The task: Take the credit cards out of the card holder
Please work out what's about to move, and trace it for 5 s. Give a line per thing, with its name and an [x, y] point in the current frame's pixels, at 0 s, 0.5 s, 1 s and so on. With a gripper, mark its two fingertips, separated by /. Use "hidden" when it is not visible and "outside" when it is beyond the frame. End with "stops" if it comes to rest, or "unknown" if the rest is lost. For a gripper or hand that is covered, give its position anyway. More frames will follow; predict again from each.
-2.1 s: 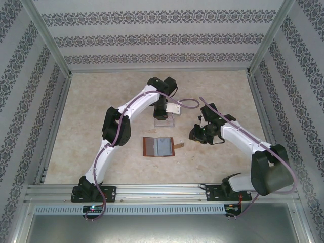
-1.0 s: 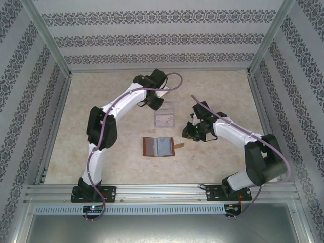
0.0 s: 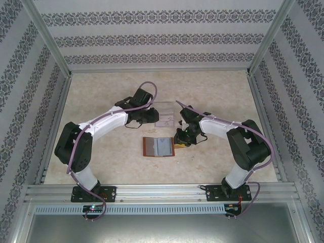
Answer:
robot's left gripper: [153, 119]/[157, 118] [163, 134]/[167, 133] [165, 144]/[169, 143] [159, 146]/[165, 145] [155, 146]/[166, 145] [153, 146]/[163, 146] [151, 145]/[155, 145] [146, 148]/[147, 148] [141, 147]/[145, 147] [142, 140]/[146, 140] [157, 140]/[161, 139]
robot's right gripper: [175, 144]/[179, 145] [176, 145]/[180, 146] [176, 145]/[180, 146] [176, 146]/[180, 146] [176, 146]/[179, 146] [176, 146]/[179, 146] [176, 146]/[179, 146] [176, 146]/[179, 146] [176, 145]/[179, 146] [175, 146]/[179, 147] [168, 143]/[172, 144]

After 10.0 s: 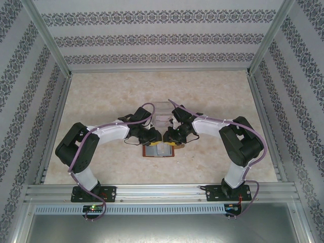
pale patterned credit card: [163, 146] [163, 146] [163, 146] [162, 146] [160, 146] [159, 146] [159, 146] [159, 146] [159, 146] [156, 146] [154, 146]
robot's left gripper: [158, 143]/[161, 141] [158, 143]/[161, 142] [158, 145]/[161, 143] [159, 146]/[163, 144] [156, 146]/[160, 145] [155, 143]/[159, 141] [152, 146]/[156, 144] [155, 145]/[158, 144] [154, 144]/[154, 143] [152, 143]/[152, 143] [148, 144]/[148, 144]

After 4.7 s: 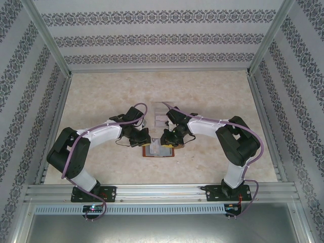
pale patterned credit card: [155, 146] [154, 146] [154, 146] [154, 146] [153, 144] [154, 133] [161, 114] [161, 107] [162, 109] [161, 114] [163, 115]
robot's left gripper: [150, 143]/[150, 143] [148, 143]/[148, 143] [151, 143]/[153, 143] [153, 144]/[153, 144] [151, 141]/[152, 141] [154, 130]/[154, 130] [162, 112]/[162, 112] [164, 106]/[164, 106] [163, 110]/[163, 110] [163, 116]/[163, 116] [163, 114]/[163, 118]
robot's right gripper: [162, 145]/[166, 146] [162, 145]/[166, 146] [162, 145]/[166, 146] [162, 145]/[166, 146] [167, 137]/[171, 138] [175, 135]/[179, 136] [182, 134]/[185, 135] [185, 135]/[188, 136] [185, 135]/[188, 136] [185, 138]/[189, 139] [185, 138]/[188, 139]

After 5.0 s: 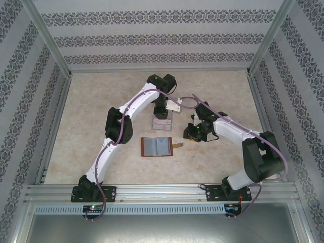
robot's left gripper: [163, 114]/[163, 118] [163, 109]/[163, 114] [163, 108]/[163, 110] [163, 106]/[163, 108] [148, 96]/[149, 97] [137, 102]/[142, 103] [132, 101]/[141, 102] [130, 109]/[139, 108] [148, 124]/[154, 124] [161, 142]/[163, 142] [158, 148]/[160, 148]
robot's right gripper: [185, 138]/[188, 139] [185, 138]/[188, 139] [185, 138]/[188, 139] [183, 138]/[187, 139] [171, 137]/[175, 138] [164, 131]/[168, 132] [163, 126]/[167, 127] [163, 123]/[166, 123] [168, 122]/[171, 123] [174, 129]/[177, 130] [172, 136]/[175, 137]

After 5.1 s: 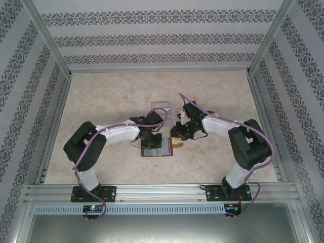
robot's left gripper: [158, 148]/[159, 148] [156, 149]/[157, 149] [155, 149]/[156, 149] [155, 150]/[156, 150] [155, 150]/[156, 150] [154, 144]/[155, 144] [146, 137]/[148, 137] [140, 135]/[141, 135] [137, 137]/[138, 136] [139, 138]/[140, 138] [148, 140]/[149, 139]
robot's right gripper: [171, 137]/[174, 138] [167, 138]/[169, 139] [166, 140]/[168, 141] [165, 142]/[168, 144] [163, 143]/[166, 144] [161, 143]/[164, 145] [157, 144]/[159, 145] [148, 146]/[150, 147] [144, 148]/[148, 148] [147, 142]/[150, 143] [158, 137]/[161, 138]

